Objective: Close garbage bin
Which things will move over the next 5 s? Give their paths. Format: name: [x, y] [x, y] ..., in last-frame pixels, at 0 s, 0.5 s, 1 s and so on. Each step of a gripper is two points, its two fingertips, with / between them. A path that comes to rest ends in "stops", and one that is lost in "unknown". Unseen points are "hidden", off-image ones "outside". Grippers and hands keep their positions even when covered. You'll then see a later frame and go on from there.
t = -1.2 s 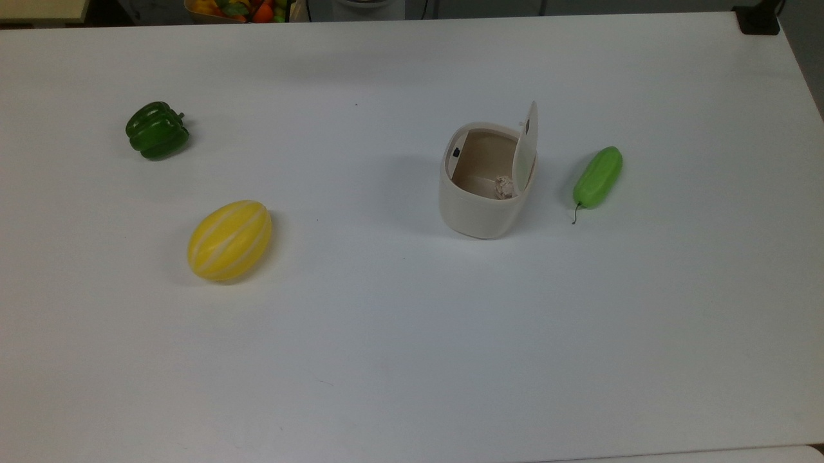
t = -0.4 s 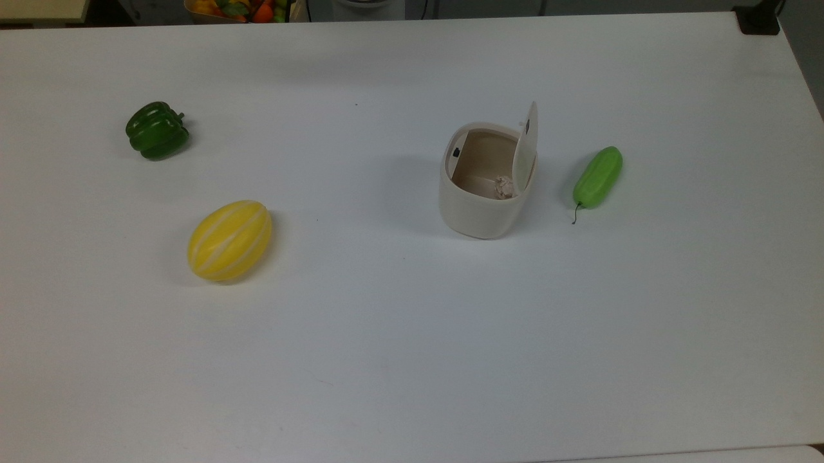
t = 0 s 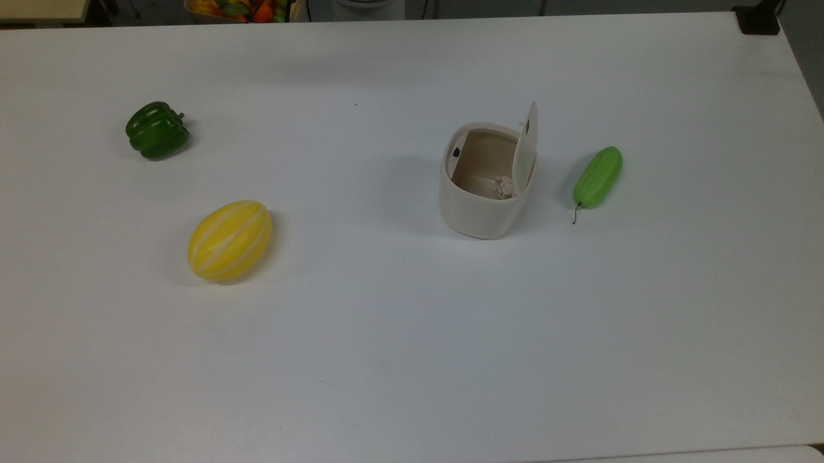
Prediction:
gripper: outside outside [223, 19]/[238, 20] [282, 71]/[282, 71] [431, 106]/[432, 106] [544, 140]/[544, 139] [535, 135]/[535, 134] [490, 144]/[490, 143] [456, 152]/[456, 152] [454, 153]/[454, 153] [388, 122]/[389, 122]

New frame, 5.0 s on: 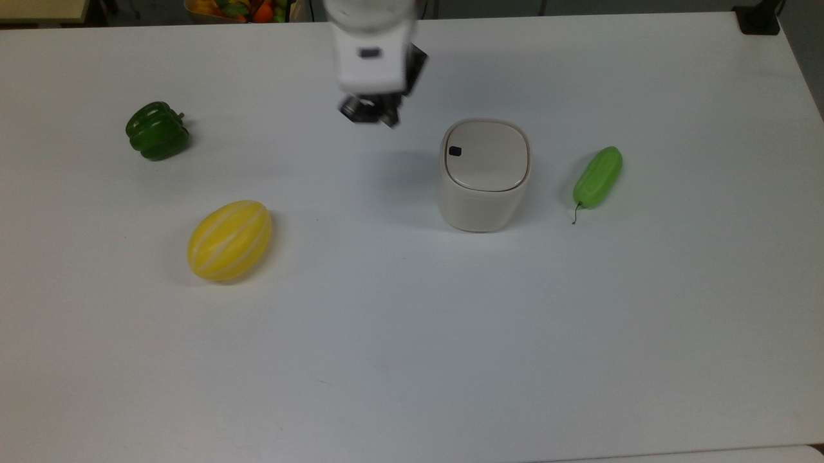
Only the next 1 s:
gripper: [389, 122]/[389, 122] [282, 72]/[284, 72] [193, 3]/[238, 10]

